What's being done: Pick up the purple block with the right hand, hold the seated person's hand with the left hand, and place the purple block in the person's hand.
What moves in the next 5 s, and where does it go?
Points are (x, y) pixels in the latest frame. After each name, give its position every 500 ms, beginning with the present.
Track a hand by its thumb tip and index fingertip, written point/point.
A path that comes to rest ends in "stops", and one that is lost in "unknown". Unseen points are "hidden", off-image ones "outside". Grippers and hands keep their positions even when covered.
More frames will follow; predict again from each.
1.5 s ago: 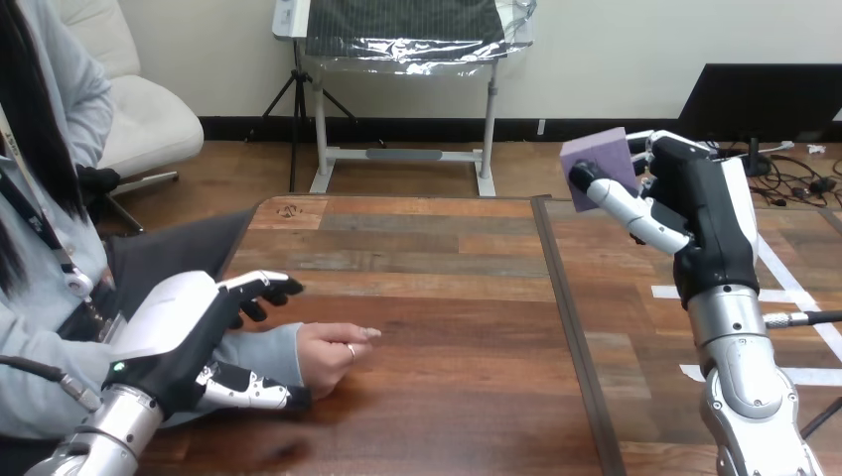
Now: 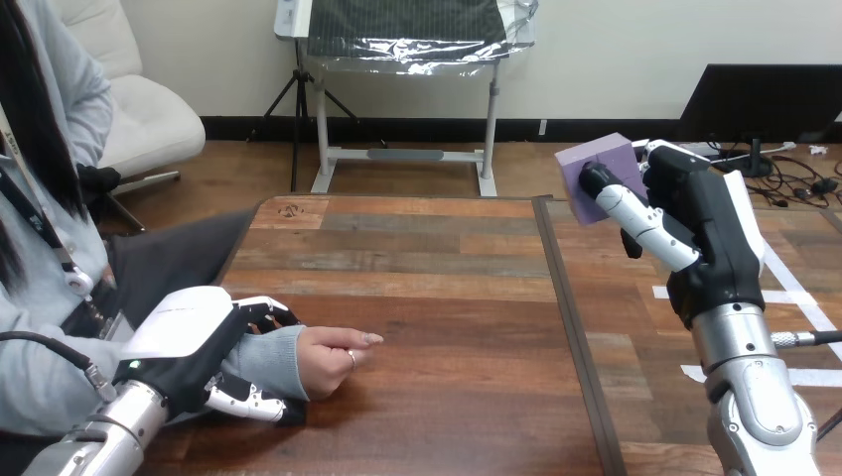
purple block: (600, 178) (599, 178) (595, 181) (585, 195) (570, 210) (543, 228) (516, 247) (493, 266) (470, 293) (453, 312) (437, 332)
left robot hand: (303, 414)/(297, 325) (304, 410)/(286, 333) (304, 406)/(280, 338) (304, 405)/(282, 340) (304, 405)/(283, 341) (305, 409)/(286, 343) (312, 416)/(292, 344) (325, 410)/(304, 336) (341, 398)/(319, 323) (352, 391)/(332, 313) (363, 384)/(344, 303)
right robot hand: (585, 171)/(618, 156) (585, 171)/(617, 155) (580, 176)/(612, 159) (572, 189)/(604, 171) (557, 205)/(588, 185) (528, 227)/(556, 204) (499, 249)/(526, 223) (477, 268)/(502, 241) (454, 295)/(478, 266) (434, 318)/(459, 281) (413, 342)/(440, 296)
person's hand: (383, 339)/(367, 350) (385, 345)/(372, 356) (391, 348)/(376, 359) (392, 344)/(383, 358) (392, 338)/(397, 358) (389, 332)/(419, 372) (389, 327)/(438, 394) (393, 312)/(458, 392) (403, 298)/(471, 383) (417, 292)/(471, 383) (431, 286)/(471, 384)

